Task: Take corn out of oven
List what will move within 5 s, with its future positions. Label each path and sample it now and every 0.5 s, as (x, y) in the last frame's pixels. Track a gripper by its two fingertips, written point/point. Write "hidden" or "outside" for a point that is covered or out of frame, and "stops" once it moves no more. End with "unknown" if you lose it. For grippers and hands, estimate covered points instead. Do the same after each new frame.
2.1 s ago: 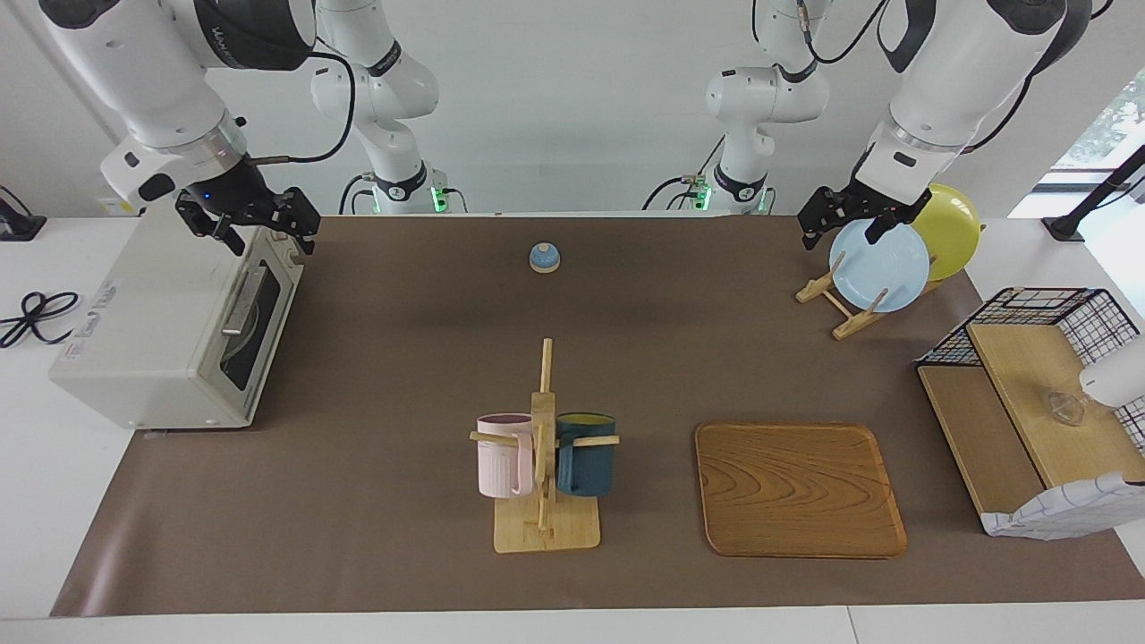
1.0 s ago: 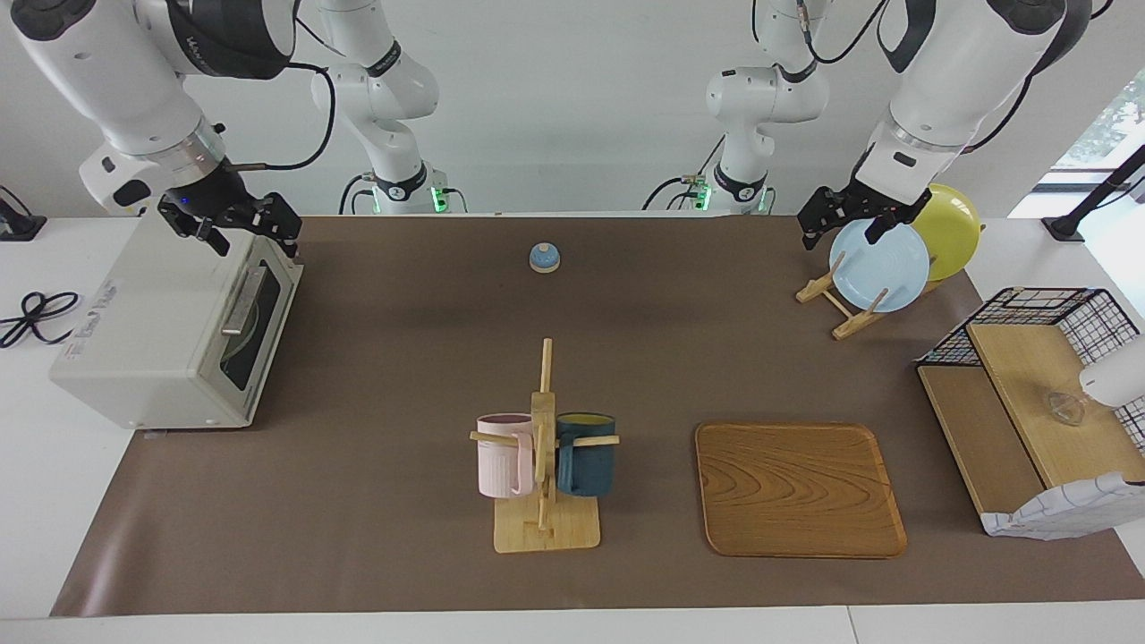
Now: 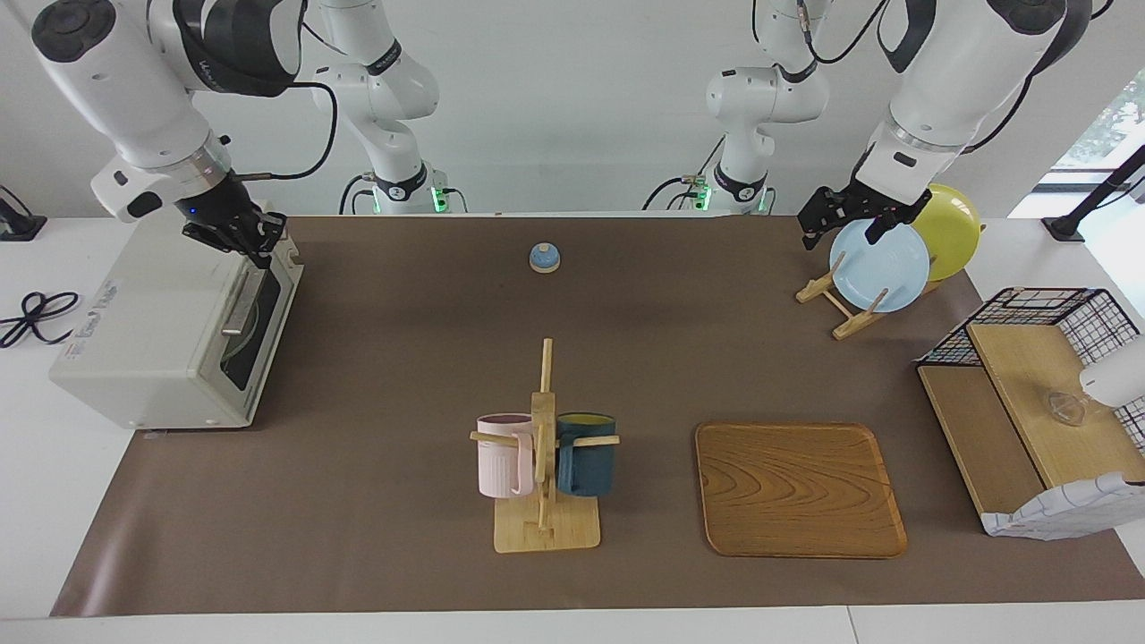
oven door with glass window: (256, 326) (256, 326) (256, 326) (256, 326) (256, 326) (256, 326) (266, 326) (278, 329) (285, 331) (292, 335) (305, 342)
yellow corn cob: hidden hidden hidden hidden hidden hidden (217, 322) (224, 320) (227, 320) (231, 320) (240, 322)
robot's right gripper: (261, 264)/(265, 264) (256, 281)/(256, 281) (246, 289)/(246, 289) (236, 292)/(237, 293) (237, 299)/(238, 299) (240, 303)/(240, 303) (271, 308)/(271, 308) (300, 317)/(300, 317) (317, 324)/(317, 324) (323, 328)/(324, 328) (346, 342)/(346, 342)

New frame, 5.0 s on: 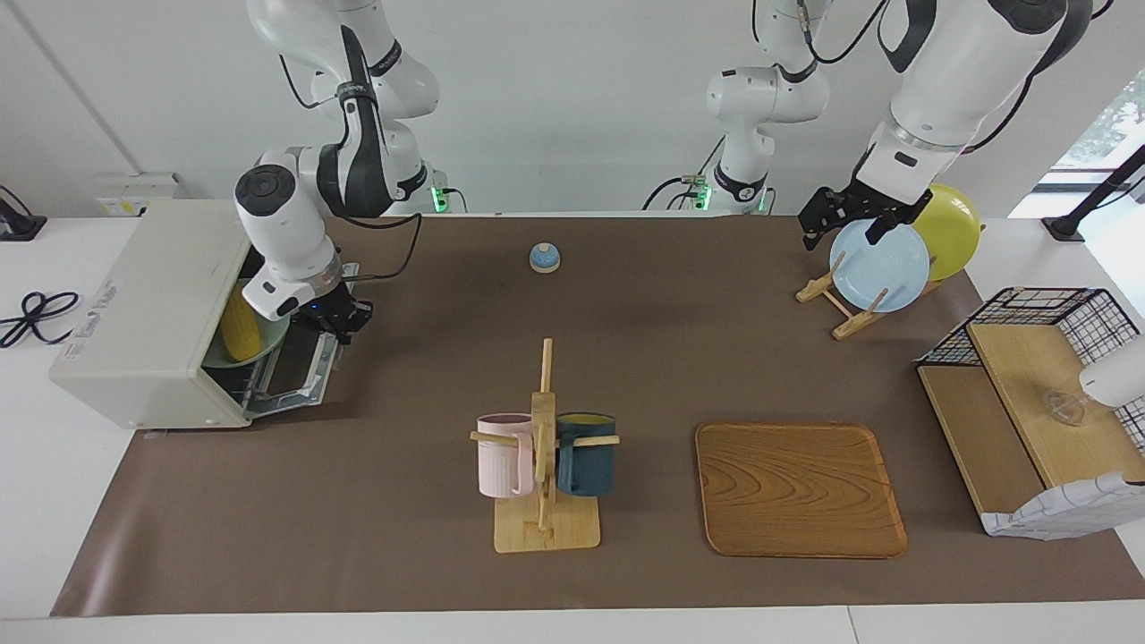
pale green plate: (241, 326) (246, 326) (250, 327) (253, 327) (255, 327) (256, 327) (256, 327) (256, 327) (256, 327) (256, 327) (272, 325)
yellow corn cob: (240, 322) (247, 322) (251, 324) (253, 324) (254, 324) (254, 324) (254, 324) (254, 324) (255, 324) (258, 323) (274, 320)
robot's right gripper: (344, 341)/(345, 341) (356, 352)/(357, 352) (361, 359)/(362, 359) (363, 361)/(363, 361) (399, 356)/(400, 356) (357, 339)/(379, 339) (278, 314)/(332, 319) (294, 322)/(333, 325) (298, 324)/(326, 325) (301, 321)/(313, 322) (320, 314)/(322, 314)

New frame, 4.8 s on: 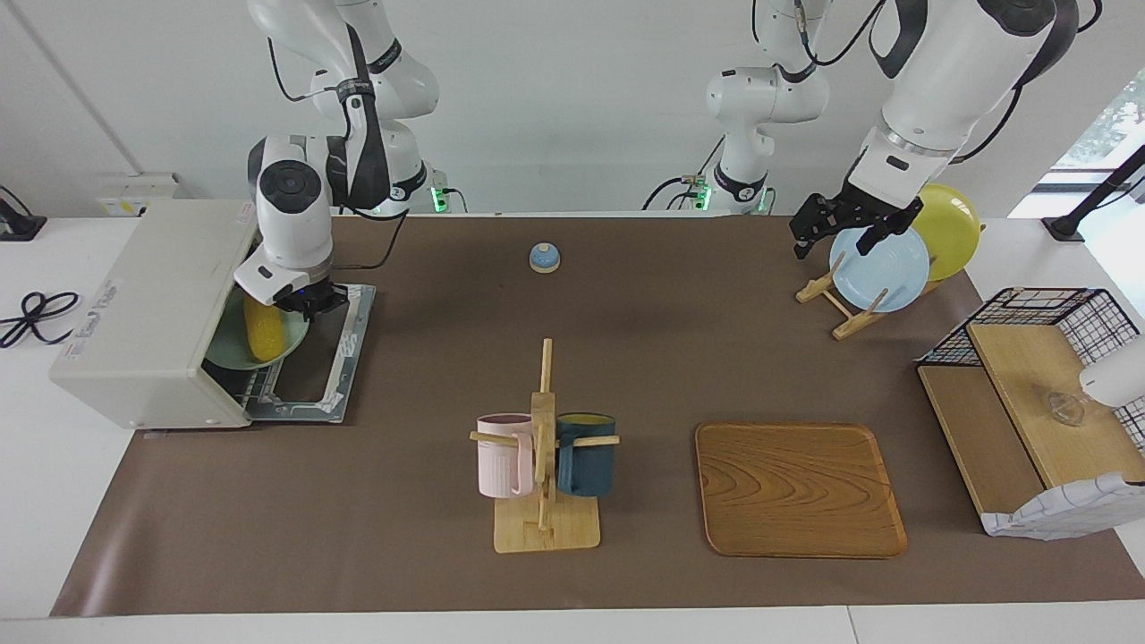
pale green plate: (256, 326) (305, 323) (403, 317) (487, 327) (540, 330) (553, 327) stops
yellow corn cob: (263, 320) (298, 320) (401, 315) (480, 326) (530, 327) (550, 322) stops
robot's left gripper: (804, 253)/(861, 248) (800, 252)/(858, 248) (800, 252)/(858, 248) (801, 253)/(858, 249) (790, 254)/(849, 251) (776, 255)/(835, 253) (747, 265)/(806, 266) (672, 285)/(728, 290) (583, 307)/(633, 310) (548, 328)/(595, 328) (534, 332)/(580, 331)
robot's right gripper: (307, 318)/(309, 318) (358, 308)/(360, 308) (495, 310)/(496, 310) (564, 327)/(565, 327) (588, 321)/(590, 321) (586, 321)/(613, 323) (477, 306)/(503, 309) (391, 335)/(401, 336) (382, 342)/(392, 343) (377, 344)/(386, 344) (374, 347)/(384, 347)

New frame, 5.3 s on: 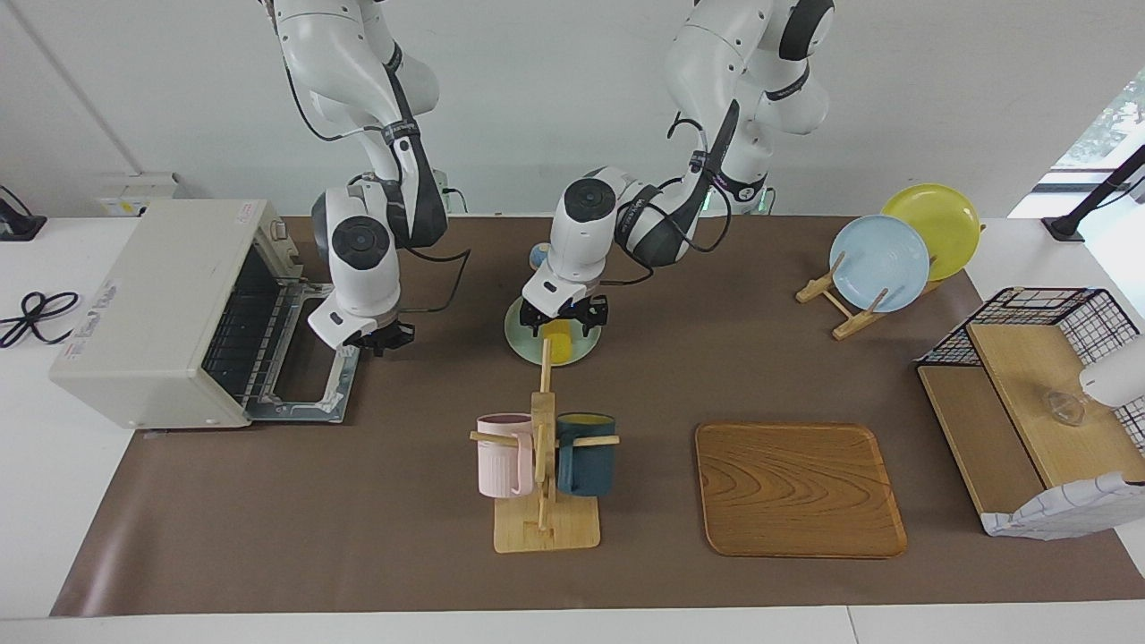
oven door with glass window: (313, 352) (313, 352) (312, 350) (295, 337) (272, 328) (257, 326) stops
yellow corn cob: (556, 324) (556, 324) (560, 325) (606, 336) (702, 388) (780, 443) (795, 467) (795, 486) (791, 493) (787, 490) (781, 490)
robot's left gripper: (535, 334)/(581, 332) (537, 337)/(583, 335) (547, 340)/(573, 339) (586, 354)/(614, 350) (731, 404)/(761, 400) (778, 467)/(808, 461) (797, 496)/(827, 488) (795, 507)/(825, 500) (789, 513)/(818, 506) (787, 514)/(823, 506) (786, 505)/(837, 493)
robot's right gripper: (376, 353)/(378, 353) (370, 353)/(372, 353) (362, 352)/(364, 353) (338, 328)/(340, 328) (259, 297)/(261, 297) (244, 278)/(249, 278) (262, 248)/(291, 247) (251, 244)/(313, 238) (254, 247)/(318, 240) (254, 245)/(318, 239) (244, 242)/(308, 240)

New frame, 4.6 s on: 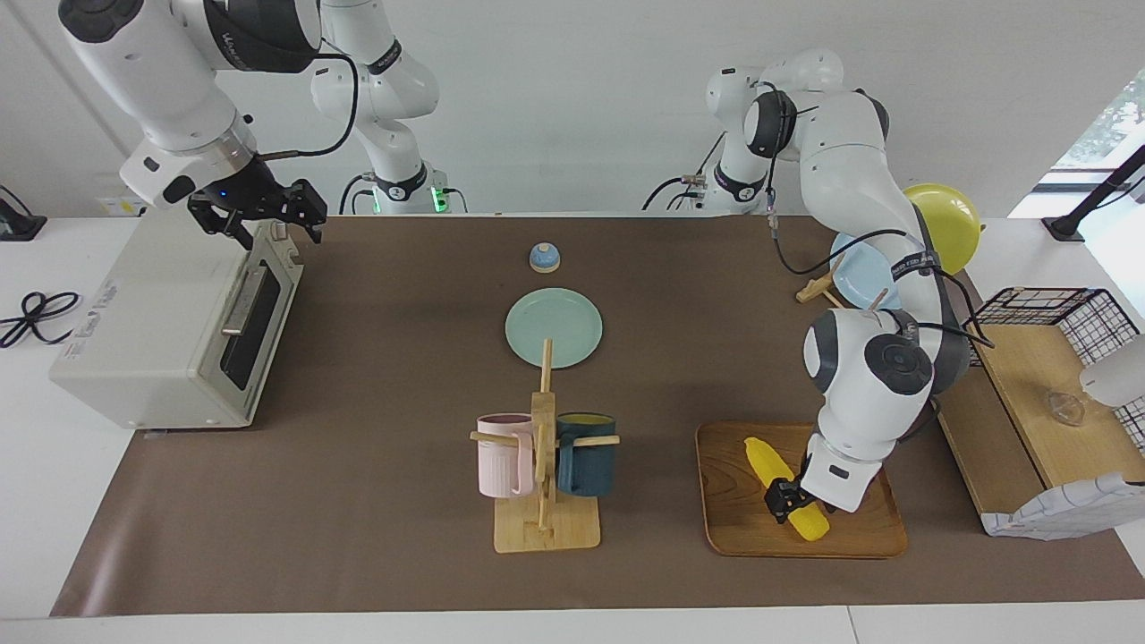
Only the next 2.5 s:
robot's left gripper: (783, 514)/(828, 503) (791, 486)/(844, 473) (818, 359)/(876, 345) (827, 250)/(886, 236) (812, 213)/(869, 201) (803, 232)/(858, 221)

